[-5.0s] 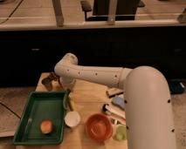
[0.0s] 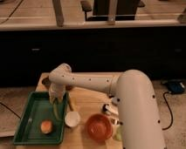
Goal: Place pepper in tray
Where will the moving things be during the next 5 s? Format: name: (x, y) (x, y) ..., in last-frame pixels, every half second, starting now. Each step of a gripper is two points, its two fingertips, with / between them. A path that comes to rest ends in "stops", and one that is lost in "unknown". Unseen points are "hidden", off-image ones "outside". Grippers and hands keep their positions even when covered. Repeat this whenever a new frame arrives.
robot's right gripper: (55, 104)/(52, 104) (56, 104)/(52, 104) (56, 104)/(52, 104) (57, 104)/(52, 104) (57, 104)/(52, 104) (58, 104)/(52, 104) (58, 103)/(52, 103) (59, 103)/(53, 103) (59, 103)/(53, 103) (59, 103)/(54, 103) (62, 103)/(50, 103)

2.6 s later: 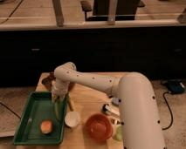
long green pepper: (57, 110) (58, 110) (58, 110) (58, 110) (58, 110) (58, 110) (57, 109) (53, 109) stops
robot's right gripper: (58, 104)/(52, 104) (58, 103)/(52, 103) (59, 103)/(53, 103) (59, 103)/(53, 103) (59, 103)/(55, 103) (63, 103)/(49, 103) (65, 102)/(45, 103) (63, 102)/(44, 103) (61, 102)/(42, 103) stops

